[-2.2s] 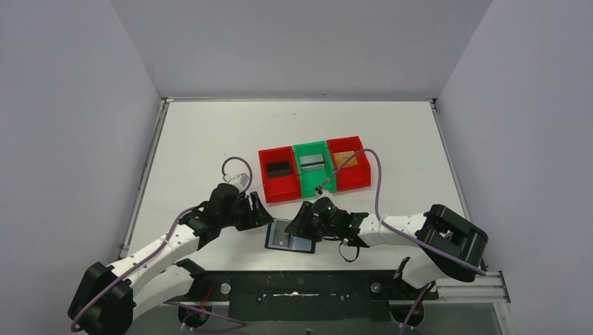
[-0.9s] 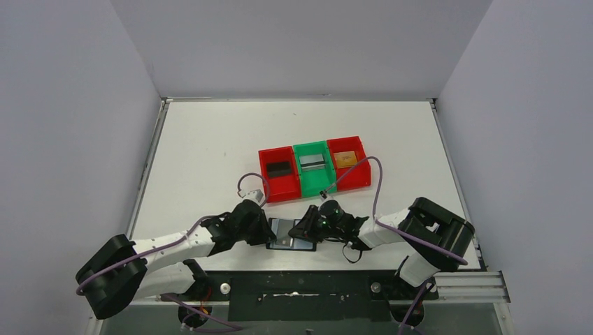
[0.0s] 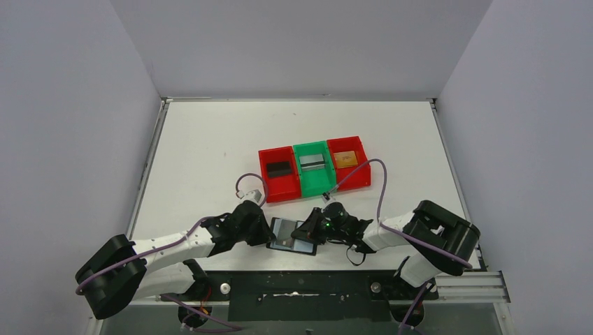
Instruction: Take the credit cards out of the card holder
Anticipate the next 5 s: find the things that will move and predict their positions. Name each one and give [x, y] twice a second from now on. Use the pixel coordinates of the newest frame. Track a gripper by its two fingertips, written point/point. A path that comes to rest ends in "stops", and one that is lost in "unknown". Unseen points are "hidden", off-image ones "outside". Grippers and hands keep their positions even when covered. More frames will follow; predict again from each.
black credit card: [285, 233] [287, 233] [290, 234] [295, 236] [296, 236] [297, 236] [296, 235] [296, 235] [302, 223] [309, 210] hidden
robot's left gripper: [275, 237]/[275, 237] [275, 238]/[275, 238] [275, 237]/[275, 237] [266, 237]/[273, 235] [283, 230]/[289, 230] [283, 236]/[285, 236] [282, 237]/[284, 237] [282, 237]/[284, 237] [278, 239]/[279, 239] [261, 227]/[271, 225] [215, 197]/[235, 188]
robot's right gripper: [293, 235]/[293, 235] [294, 235]/[294, 235] [296, 236]/[296, 236] [299, 237]/[300, 237] [299, 234]/[301, 236] [297, 233]/[297, 233] [297, 232]/[297, 233] [297, 233]/[297, 233] [307, 229]/[307, 229] [315, 215]/[315, 215] [310, 178]/[310, 178]

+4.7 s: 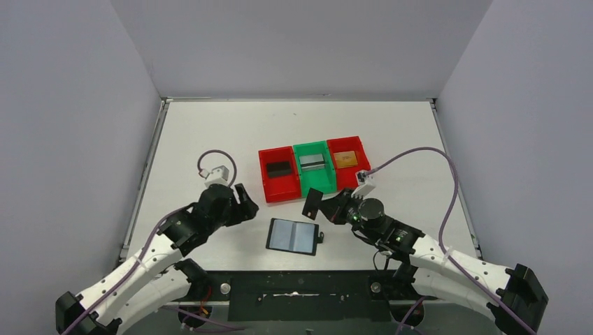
black credit card: [312, 204] hidden hidden hidden hidden hidden hidden hidden [279, 169] stops
robot's left gripper: [241, 211]/[257, 207] [210, 196]/[232, 187] [201, 194]/[224, 184] [192, 193]/[215, 181] stops
robot's right gripper: [317, 204]/[317, 204] [299, 175]/[299, 175] [284, 171]/[284, 171] [280, 166]/[280, 166] [276, 166]/[276, 166] [278, 166]/[278, 164] [277, 168]/[278, 163] [274, 161]/[277, 155] [281, 166]/[294, 161] [278, 227]/[294, 226] [275, 233]/[292, 232]

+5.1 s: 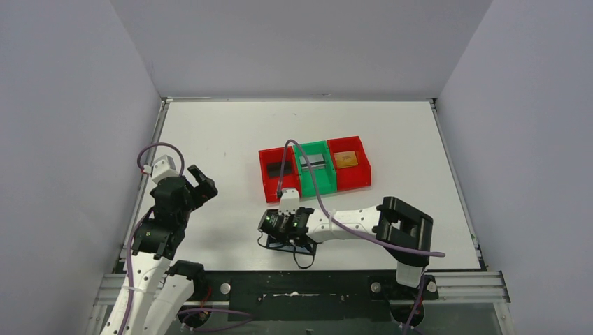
robot's left gripper: [189, 194]/[211, 181] [190, 194]/[213, 181] [204, 194]/[226, 184] [192, 192]/[214, 180] [191, 193]/[213, 181] [191, 193]/[213, 181] [190, 193]/[212, 181] [190, 193]/[212, 181] [211, 192]/[229, 184] [269, 221]/[283, 219] [273, 230]/[289, 227]

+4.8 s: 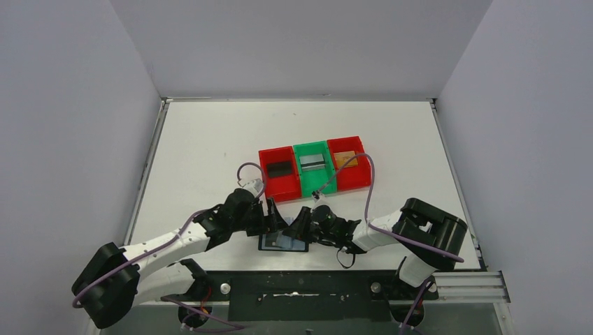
robot's left gripper: [272, 229]/[288, 226] [276, 230]/[291, 226] [280, 229]/[292, 224] [286, 228]/[297, 224] [298, 234]/[310, 231] [271, 214]/[286, 210] [248, 227]/[262, 221] [259, 232]/[269, 228] [266, 238]/[268, 237] [268, 238]/[268, 238] [262, 235]/[267, 234]
robot's right gripper: [284, 233]/[286, 233] [283, 232]/[287, 234] [282, 231]/[288, 234] [288, 231]/[298, 234] [312, 223]/[322, 228] [304, 220]/[315, 224] [278, 226]/[287, 228] [277, 235]/[282, 236] [279, 234]/[283, 235] [281, 231]/[287, 233] [284, 233]/[284, 233]

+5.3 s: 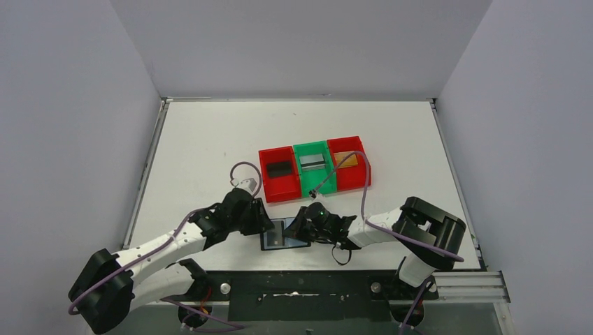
black credit card: [275, 234] [276, 233] [277, 233] [278, 233] [279, 233] [282, 234] [284, 234] [291, 234] [294, 229] [297, 223] [306, 204]
robot's left gripper: [267, 227]/[274, 226] [271, 234]/[276, 233] [272, 233]/[276, 233] [272, 234]/[276, 233] [272, 233]/[276, 233] [272, 233]/[276, 233] [275, 234]/[276, 233] [274, 234]/[276, 233] [274, 233]/[275, 233] [268, 234]/[273, 234] [248, 218]/[266, 215]
robot's right gripper: [284, 234]/[284, 234] [285, 233]/[285, 233] [288, 233]/[288, 233] [283, 233]/[285, 234] [286, 233]/[286, 233] [290, 234]/[290, 234] [287, 233]/[289, 234] [292, 232]/[292, 232] [297, 231]/[297, 231] [299, 223]/[299, 223] [311, 207]/[311, 207]

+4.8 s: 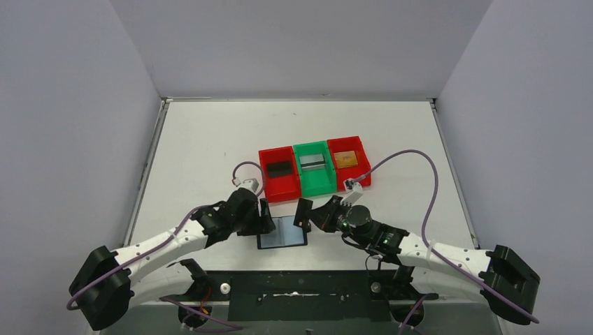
black credit card: [303, 213] [308, 198] hidden hidden hidden hidden hidden hidden hidden [281, 168] [281, 168]
robot's left gripper: [259, 228]/[274, 227] [222, 197]/[243, 189] [204, 193]/[227, 183] [192, 191]/[215, 179] [186, 192]/[208, 179] [182, 192]/[205, 178] [182, 192]/[205, 178] [183, 193]/[205, 179] stops
robot's right gripper: [307, 213]/[307, 213] [305, 195]/[305, 195] [289, 173]/[289, 173] [280, 168]/[280, 168] [281, 165]/[281, 165] [280, 166]/[280, 166] [281, 170]/[282, 163] [278, 165]/[282, 154] [283, 153]/[303, 144] [276, 217]/[297, 216] [269, 219]/[288, 218]

